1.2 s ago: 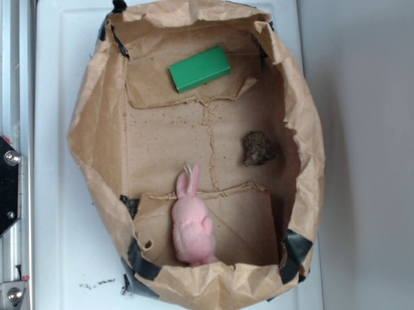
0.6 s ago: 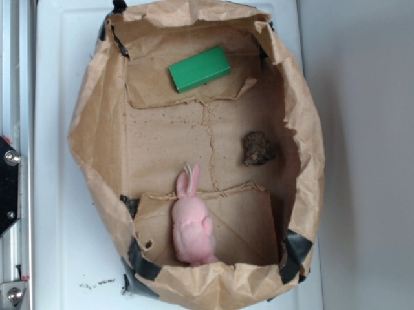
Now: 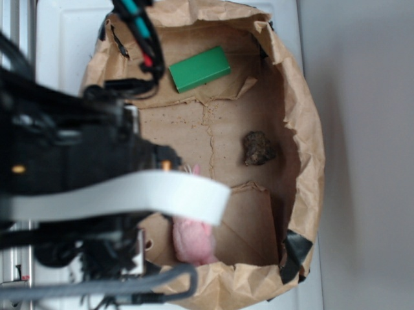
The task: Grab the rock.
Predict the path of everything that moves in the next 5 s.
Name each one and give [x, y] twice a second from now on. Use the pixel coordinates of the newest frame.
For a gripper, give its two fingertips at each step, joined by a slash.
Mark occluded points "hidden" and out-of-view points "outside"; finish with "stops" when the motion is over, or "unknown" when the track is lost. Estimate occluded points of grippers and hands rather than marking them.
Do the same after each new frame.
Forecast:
black robot gripper: [132, 120]/[136, 243] [181, 103]/[180, 212] [221, 98]/[215, 195] [237, 96]/[229, 189] [239, 92]/[231, 183] [250, 98]/[242, 183] [259, 106]/[253, 183] [268, 111]/[264, 182] [274, 116]/[270, 181] [268, 129]/[266, 173] [258, 141]/[255, 167]

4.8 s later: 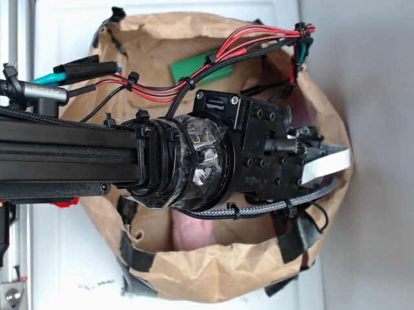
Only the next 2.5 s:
dark brown rock: hidden hidden hidden [182, 146] [175, 155] [183, 136]
black robot gripper: [264, 139]/[261, 165] [246, 135]/[243, 162] [216, 117]/[213, 148] [191, 130]/[189, 166] [185, 138]/[182, 174] [193, 119]/[190, 155]

